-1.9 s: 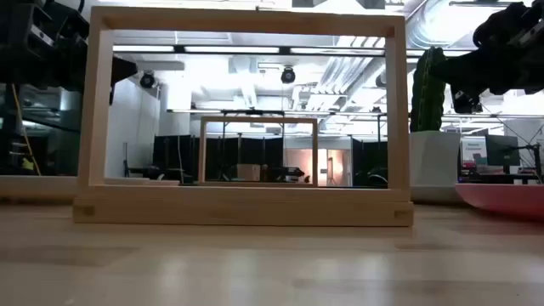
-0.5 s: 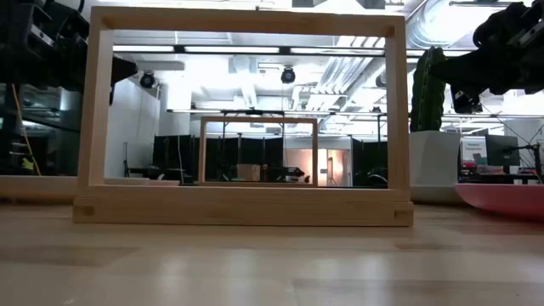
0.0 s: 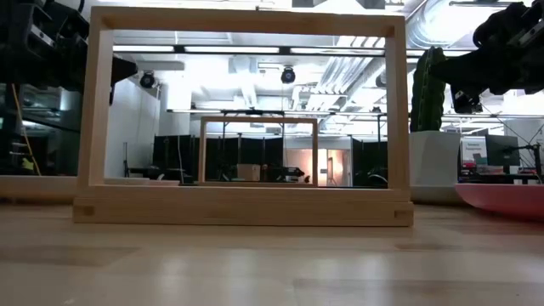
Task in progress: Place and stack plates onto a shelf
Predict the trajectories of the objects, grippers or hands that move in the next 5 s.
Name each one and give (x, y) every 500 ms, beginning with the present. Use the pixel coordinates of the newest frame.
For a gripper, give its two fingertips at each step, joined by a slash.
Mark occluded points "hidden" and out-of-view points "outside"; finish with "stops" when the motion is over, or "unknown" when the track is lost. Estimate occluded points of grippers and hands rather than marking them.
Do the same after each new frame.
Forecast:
cream plate: (436, 195) (436, 195) (436, 195) (436, 195) (436, 195) (436, 195) (436, 195) (436, 195) (436, 195) (433, 192) (389, 172)
robot's right gripper: (431, 72)/(431, 72) (431, 72)/(431, 72) (431, 72)/(431, 72) (431, 71)/(431, 71) (431, 72)/(431, 72) (431, 72)/(431, 72) (431, 21)/(431, 21) (385, 78)/(387, 84) (401, 161)/(416, 165) (412, 204)/(425, 200) (377, 150)/(377, 150)

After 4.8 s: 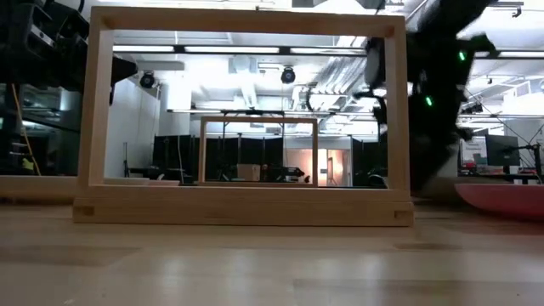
cream plate: (428, 188) (330, 148) (276, 157) (260, 176) (256, 182) (255, 187) stops
robot's left gripper: (136, 70)/(136, 70) (136, 70)/(136, 70) (136, 70)/(136, 70) (136, 70)/(136, 70) (136, 70)/(136, 70) (136, 70)/(136, 70) (137, 62)/(137, 62) (160, 67)/(161, 62) (155, 148)/(163, 149) (150, 174)/(159, 177) (153, 181)/(162, 183)
robot's right gripper: (411, 187)/(412, 187) (313, 98)/(313, 98) (281, 162)/(281, 162) (260, 172)/(260, 171) (277, 146)/(276, 140) (341, 101)/(342, 109) (343, 38)/(342, 55) (337, 29)/(337, 44) (337, 43)/(337, 57) stops

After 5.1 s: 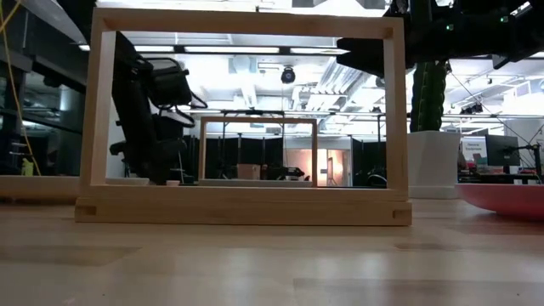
light pink plate: (142, 186) (140, 180) (145, 121) (196, 66) (240, 80) (260, 120) (281, 161) (289, 177) stops
wooden shelf: (245, 120) (245, 120) (245, 120) (245, 120) (254, 120) (271, 121) (287, 121) (295, 122) stops
robot's left gripper: (152, 185)/(161, 188) (151, 185)/(152, 186) (158, 121)/(158, 121) (207, 29)/(207, 29) (190, 107)/(190, 107) (213, 132)/(213, 132) (225, 129)/(220, 130) (235, 106)/(221, 113) (229, 128)/(228, 128) (260, 153)/(260, 153) (274, 156)/(274, 156)
robot's right gripper: (337, 44)/(337, 58) (337, 44)/(337, 58) (337, 44)/(337, 58) (337, 44)/(337, 59) (337, 45)/(337, 60) (337, 47)/(337, 62) (337, 46)/(337, 61) (337, 47)/(337, 62) (336, 60)/(341, 73) (336, 68)/(341, 81) (336, 69)/(341, 82)

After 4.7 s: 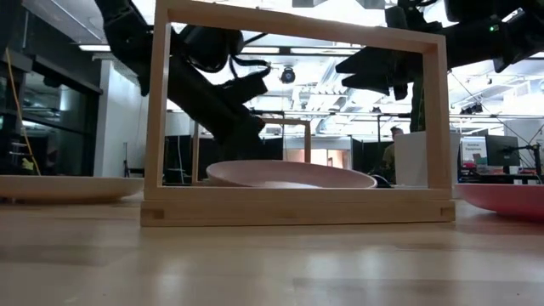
cream plate: (259, 188) (259, 188) (259, 188) (259, 188) (259, 188) (259, 188) hidden hidden (246, 188) stops
light pink plate: (292, 178) (291, 178) (291, 178) (291, 178) (290, 178) (287, 179) (284, 178) (281, 178) (278, 178) stops
robot's left gripper: (269, 157)/(269, 157) (274, 158)/(274, 158) (248, 148)/(248, 148) (218, 149)/(218, 149) (211, 186)/(211, 186) (214, 173)/(214, 173) (216, 97)/(216, 97) (225, 46)/(225, 46) (223, 51)/(223, 51) (215, 61)/(215, 61) (195, 100)/(195, 100)
robot's right gripper: (336, 69)/(341, 82) (336, 69)/(341, 82) (336, 71)/(341, 84) (336, 74)/(342, 86) (336, 73)/(342, 87) (337, 74)/(342, 88) (361, 144)/(369, 148) (343, 180)/(343, 180) (308, 180)/(308, 180) (300, 170)/(300, 170) (309, 182)/(309, 182)

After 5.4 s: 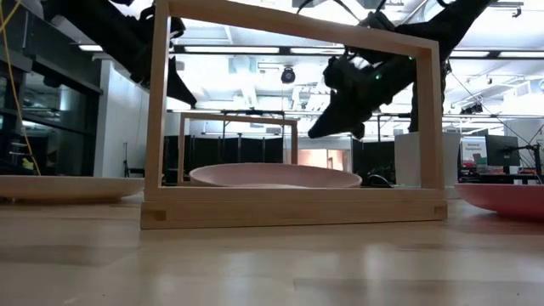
light pink plate: (275, 179) (276, 179) (264, 179) (257, 179) (257, 179) (257, 179) (256, 172) (274, 150) (296, 150) (306, 164) (301, 165)
robot's right gripper: (309, 134)/(309, 135) (332, 162)/(335, 171) (328, 172)/(332, 182) (316, 159)/(322, 170) (316, 160)/(323, 168) (315, 174)/(323, 182) (312, 171)/(312, 172) (326, 127)/(327, 127) (329, 118)/(329, 118) (331, 154)/(331, 154) (321, 167)/(321, 167)

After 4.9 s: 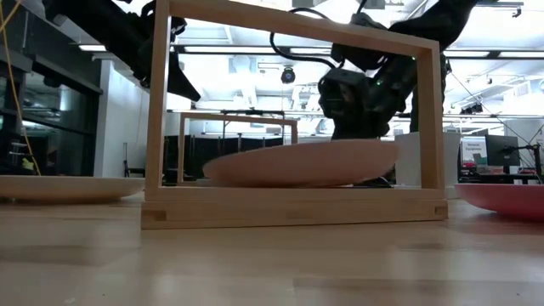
robot's left gripper: (197, 98)/(197, 98) (197, 98)/(197, 98) (193, 103)/(193, 103) (199, 101)/(199, 101) (193, 83)/(193, 83) (193, 84)/(193, 84) (193, 84)/(193, 84) (183, 97)/(184, 96) (129, 114)/(127, 105) (118, 160)/(121, 161) (116, 174)/(118, 179)
robot's right gripper: (323, 168)/(323, 168) (314, 161)/(317, 165) (316, 135)/(321, 144) (352, 135)/(356, 142) (338, 95)/(340, 105) (384, 108)/(386, 119) (408, 122)/(413, 129) (366, 86)/(371, 93) (365, 89)/(370, 95) stops

